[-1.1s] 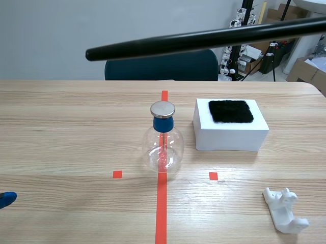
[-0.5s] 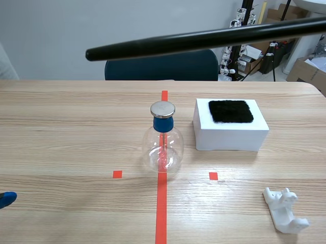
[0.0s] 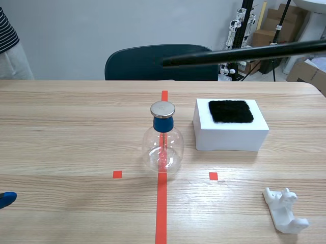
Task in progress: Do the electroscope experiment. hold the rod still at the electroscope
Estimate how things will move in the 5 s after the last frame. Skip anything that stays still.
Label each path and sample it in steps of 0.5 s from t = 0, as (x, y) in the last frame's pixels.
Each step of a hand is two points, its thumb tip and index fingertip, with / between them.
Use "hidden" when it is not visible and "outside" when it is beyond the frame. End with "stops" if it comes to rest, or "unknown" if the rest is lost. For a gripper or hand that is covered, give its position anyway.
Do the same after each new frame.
black rod with red handle: (273, 52) (283, 23) (227, 44) (219, 62) (220, 79) (218, 82) stops
human hand: outside outside outside (14, 55)/(21, 55) (59, 60)/(68, 58) (117, 90)/(150, 82) (129, 110)/(161, 104) (126, 108)/(161, 103) outside outside outside
robot's right gripper: outside outside (293, 28) (278, 42) (273, 57) stops

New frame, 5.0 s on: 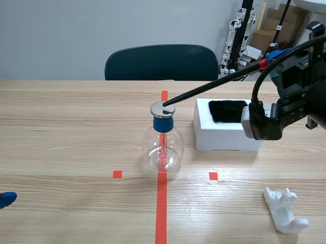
black rod with red handle: (218, 82) (218, 82) (226, 66) (261, 21) (277, 96) (256, 163) (248, 178) stops
robot's right gripper: (271, 58) (271, 58) (277, 48) outside outside outside outside stops

